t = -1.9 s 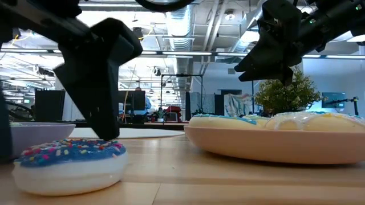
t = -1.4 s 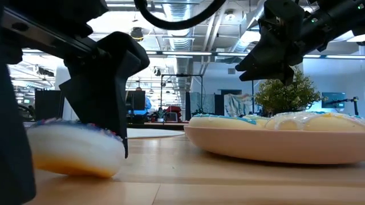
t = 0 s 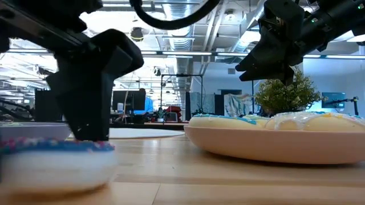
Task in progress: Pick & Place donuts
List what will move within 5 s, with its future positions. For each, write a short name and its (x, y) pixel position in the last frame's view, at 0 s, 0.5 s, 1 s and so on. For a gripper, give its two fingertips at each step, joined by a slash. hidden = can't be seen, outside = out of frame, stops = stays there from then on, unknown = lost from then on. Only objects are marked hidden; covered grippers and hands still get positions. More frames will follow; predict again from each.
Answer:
small dark blue sprinkled donut: (55, 166) (55, 171) (54, 170) (58, 146) (62, 80) (51, 3) hidden hidden hidden hidden hidden
robot's left gripper: (100, 157)/outside (110, 156)/(11, 185) (108, 157)/(5, 186) (97, 160)/(19, 182) (149, 46)/(123, 11) (74, 17)/(51, 2) outside outside outside (63, 57)/(52, 40) (153, 65)/(152, 64)
robot's right gripper: (237, 71)/(240, 79) (237, 71)/(240, 79) (237, 71)/(240, 79) (237, 71)/(240, 79) (237, 71)/(240, 79) (235, 70)/(239, 78) (235, 70)/(238, 78) (233, 71)/(237, 79) (233, 71)/(237, 79) (233, 71)/(237, 79) (233, 78)/(237, 85)

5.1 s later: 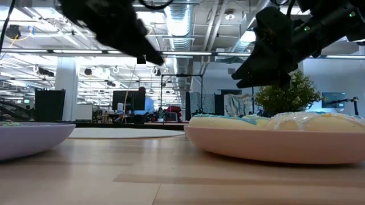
robot's left gripper: (164, 64)/(164, 63) (184, 66)/(184, 66) (174, 64)/(174, 64) (119, 60)/(119, 60) (106, 70)/(106, 70) stops
robot's right gripper: (233, 79)/(236, 86) (233, 79)/(236, 86) (229, 74)/(233, 82) (227, 70)/(231, 78) (272, 81)/(278, 84) (323, 87)/(331, 88) (341, 103)/(350, 103) (349, 111)/(358, 111) (337, 113)/(360, 113) (337, 131)/outside (331, 140)/(359, 136)

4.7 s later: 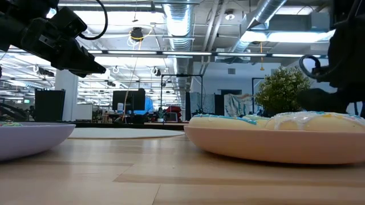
small donut with golden base: hidden hidden (330, 113) (261, 55) (148, 10) (58, 1) hidden hidden hidden hidden hidden
robot's right gripper: (334, 137)/(362, 133) (331, 141)/(360, 137) (336, 136)/(356, 132) (252, 69)/(262, 72) outside/(172, 0) outside/(17, 3) outside outside outside/(29, 62) (158, 82)/(170, 82) (248, 39)/(252, 40)

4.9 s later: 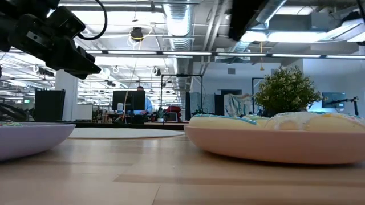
robot's right gripper: (232, 42)/(235, 43) (320, 47)/(328, 61) outside outside outside outside outside outside outside (266, 18)/(274, 44) outside

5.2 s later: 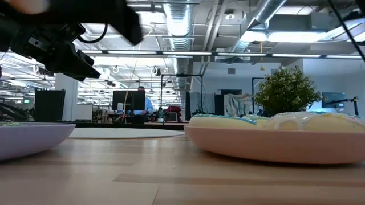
small dark blue sprinkled donut: (27, 2) (0, 112) (0, 109) hidden hidden hidden hidden hidden hidden hidden hidden
robot's right gripper: outside/(26, 13) outside outside outside/(1, 121) outside/(64, 46) (203, 41)/(210, 50) (330, 79)/(328, 83) outside outside outside outside

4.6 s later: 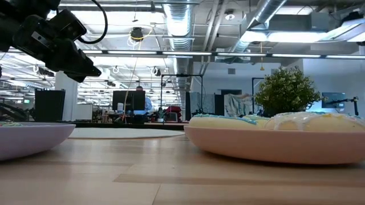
large donut with light blue icing: hidden hidden hidden hidden (355, 52) (317, 74) (279, 97) (270, 102) stops
robot's left gripper: (101, 73)/(101, 73) (101, 73)/(101, 73) (101, 73)/(101, 73) (101, 73)/(101, 73) (102, 70)/(102, 70) (101, 72)/(101, 72) (102, 71)/(102, 71) (102, 71)/(102, 71) (107, 64)/(107, 64) (103, 47)/(103, 47) (91, 39)/(91, 39)
robot's right gripper: outside outside outside outside (333, 62)/(337, 77) (259, 86)/(266, 94) (270, 92)/(279, 99) (282, 44)/(285, 60) (300, 47)/(298, 52) (312, 67)/(312, 67) (303, 62)/(303, 62)

